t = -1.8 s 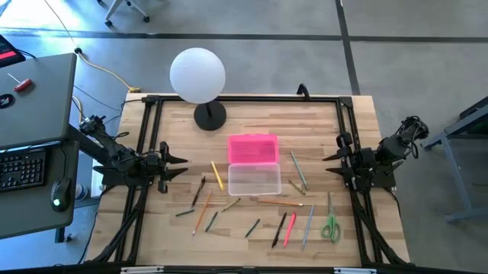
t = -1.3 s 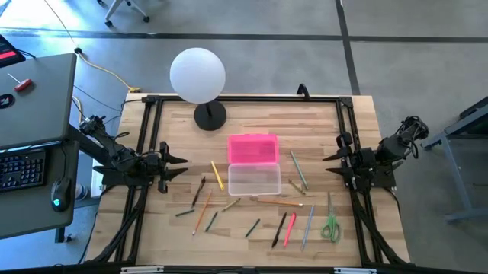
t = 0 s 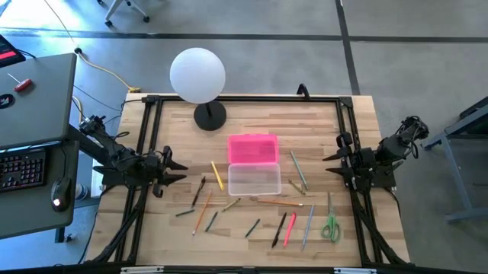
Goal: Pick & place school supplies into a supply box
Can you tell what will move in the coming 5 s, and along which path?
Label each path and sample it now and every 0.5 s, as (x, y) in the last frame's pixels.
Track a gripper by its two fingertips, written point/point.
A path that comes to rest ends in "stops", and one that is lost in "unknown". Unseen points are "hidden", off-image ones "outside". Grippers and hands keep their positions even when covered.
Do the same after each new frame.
robot's left gripper: (188, 169)/(186, 178) (187, 171)/(184, 180) (178, 160)/(175, 170) (192, 167)/(191, 178) (207, 173)/(208, 184) (197, 150)/(202, 158) (198, 152)/(203, 160) stops
robot's right gripper: (325, 169)/(323, 162) (325, 169)/(323, 162) (327, 168)/(326, 160) (329, 164)/(328, 157) (324, 150)/(325, 143) (299, 158)/(302, 153) (291, 161)/(295, 158) (291, 159)/(295, 156) (291, 155)/(295, 153) (292, 153)/(292, 153) (282, 148)/(282, 148)

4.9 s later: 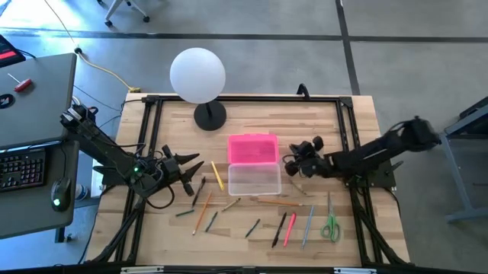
gray-blue pencil: (296, 162) hidden hidden hidden hidden hidden hidden hidden (251, 174) stops
robot's left gripper: (199, 154)/(204, 163) (199, 154)/(204, 162) (200, 155)/(205, 164) (201, 156)/(205, 165) (202, 159)/(206, 167) (201, 173)/(205, 179) (191, 198)/(195, 204) (192, 195)/(196, 200) (192, 197)/(197, 202) (189, 196)/(194, 202) (193, 194)/(194, 197)
robot's right gripper: (289, 146)/(289, 146) (257, 169)/(257, 169) (233, 183)/(233, 183) (235, 177)/(235, 176) (233, 177)/(233, 172) (232, 176)/(232, 172) (232, 176)/(232, 172) (231, 176)/(231, 171) (230, 173)/(230, 168) (237, 166)/(237, 161) (260, 184)/(259, 178)

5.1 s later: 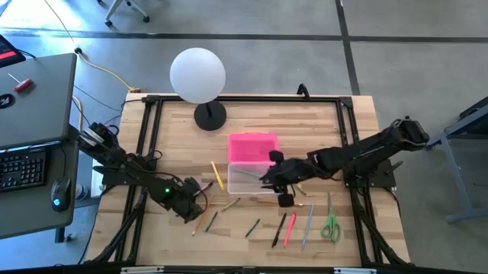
black pen: (201, 192) (220, 175) (244, 174) (250, 184) stops
robot's left gripper: (194, 195)/(195, 196) (213, 180)/(214, 182) (241, 174)/(241, 176) (242, 175)/(242, 181) (235, 172)/(235, 180) (199, 163)/(202, 171) (181, 181)/(186, 188) (190, 204)/(192, 211) (193, 202)/(193, 209) (193, 209)/(193, 216) (194, 204)/(195, 211)
robot's right gripper: (261, 186)/(260, 180) (264, 181)/(264, 175) (266, 179)/(266, 173) (268, 177)/(268, 171) (268, 177)/(268, 172) (270, 178)/(270, 172) (270, 177)/(270, 171) (269, 176)/(269, 170) stops

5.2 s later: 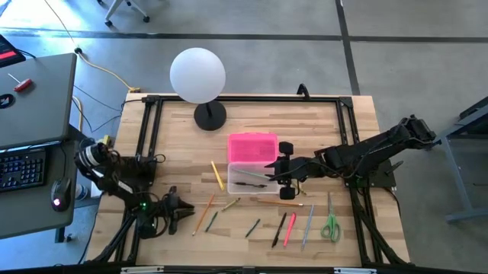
dark green crayon: (185, 212) hidden hidden hidden (242, 181) stops
robot's left gripper: (192, 204)/(193, 211) (193, 204)/(193, 206) (208, 194)/(208, 196) (240, 173)/(240, 176) (253, 173)/(253, 177) (237, 165)/(236, 170) (204, 166)/(204, 171) (218, 179)/(216, 183) (222, 181)/(220, 185) (216, 179)/(216, 184) (217, 177)/(217, 182)

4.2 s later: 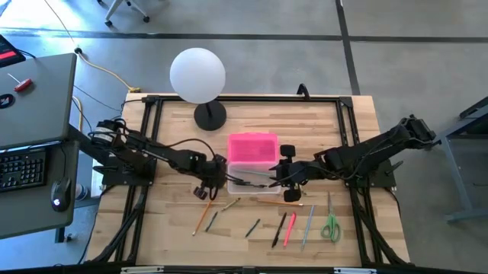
yellow marker: hidden hidden (213, 179) (213, 177) (213, 175) (213, 174) (213, 171) (213, 167) (212, 159) (249, 170) (258, 179)
robot's left gripper: (221, 180)/(219, 184) (218, 178)/(218, 183) (217, 176)/(217, 183) (215, 176)/(215, 183) (215, 171)/(215, 177) (215, 169)/(216, 175) (217, 166)/(219, 171) (218, 165)/(219, 167) (219, 153)/(221, 156) (257, 169)/(257, 173) (264, 177)/(265, 182)

